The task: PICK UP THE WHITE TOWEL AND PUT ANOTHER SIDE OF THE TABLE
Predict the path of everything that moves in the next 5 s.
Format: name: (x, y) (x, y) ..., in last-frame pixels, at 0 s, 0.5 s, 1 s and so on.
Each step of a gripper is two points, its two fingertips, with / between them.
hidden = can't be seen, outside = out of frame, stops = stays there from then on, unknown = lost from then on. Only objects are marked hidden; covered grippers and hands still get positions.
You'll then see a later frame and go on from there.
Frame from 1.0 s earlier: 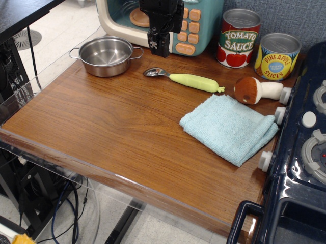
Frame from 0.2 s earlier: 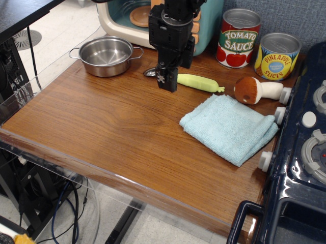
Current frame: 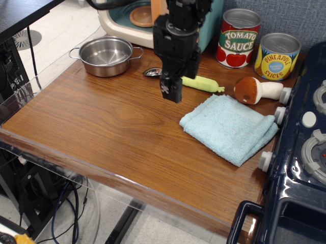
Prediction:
light blue folded towel: (230, 128) (230, 128) (230, 128) (228, 128) (219, 125) (193, 115) (153, 101) (119, 100) (98, 104) (99, 107) (100, 110)
black robot gripper: (173, 101)/(191, 77) (195, 115)/(215, 92) (216, 131)/(240, 109) (216, 140)/(240, 120) (206, 138)/(228, 118) (182, 127)/(199, 107) (144, 112)/(154, 92) (113, 113)/(119, 91) (93, 118)/(98, 96) (97, 104)/(101, 81) (100, 90)/(104, 66)

